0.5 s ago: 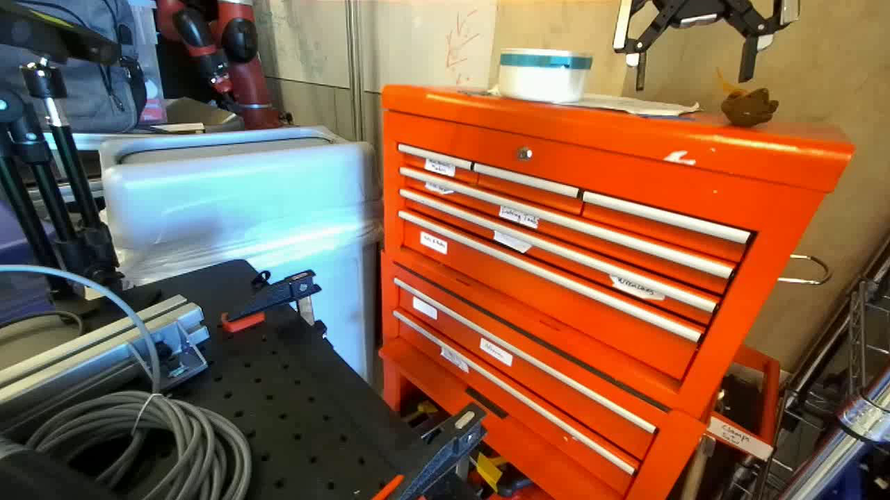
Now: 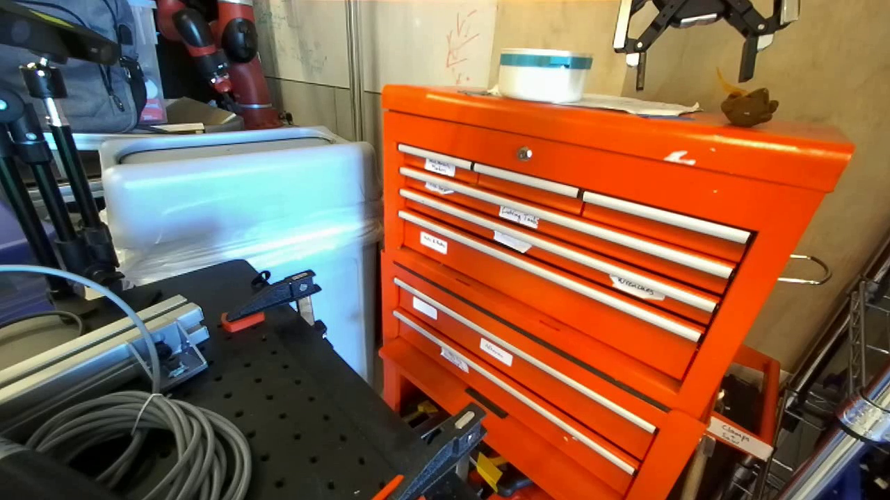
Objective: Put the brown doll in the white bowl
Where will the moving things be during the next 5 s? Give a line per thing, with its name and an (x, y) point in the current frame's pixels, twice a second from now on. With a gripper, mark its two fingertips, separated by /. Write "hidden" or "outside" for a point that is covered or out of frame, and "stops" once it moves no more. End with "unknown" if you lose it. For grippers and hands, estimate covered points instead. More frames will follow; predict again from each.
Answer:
brown doll: (748, 106) (748, 106) (748, 106) (748, 106) (748, 106) (748, 105) (740, 89) (716, 46) hidden hidden hidden
black robot gripper: (640, 90)/(743, 82) (645, 80)/(749, 69) (650, 70)/(756, 56) (657, 64)/(764, 47) (683, 108)/(800, 90) (719, 119)/(790, 132) (731, 99)/(764, 112) (708, 51)/(734, 65) outside outside outside

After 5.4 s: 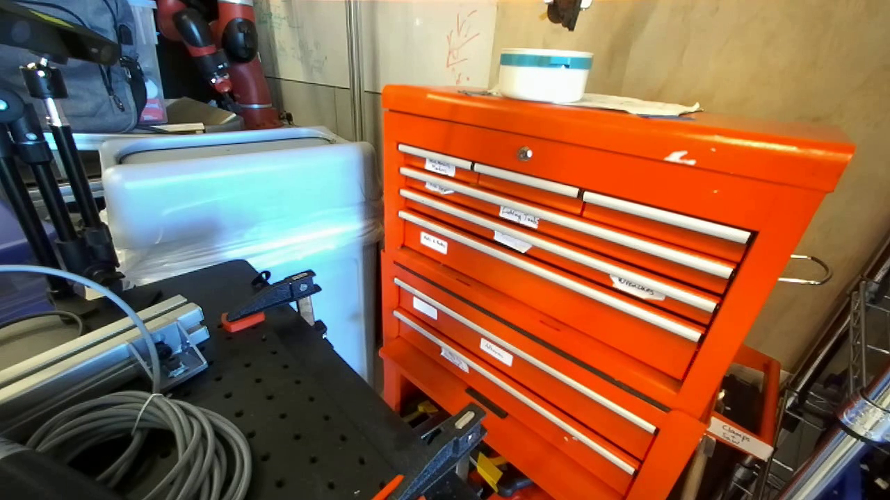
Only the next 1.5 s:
brown doll: (560, 11) (552, 31) (552, 31) hidden
black robot gripper: (556, 18)/(572, 31) (547, 37)/(560, 51) (544, 38)/(563, 51) (530, 40)/(584, 47)

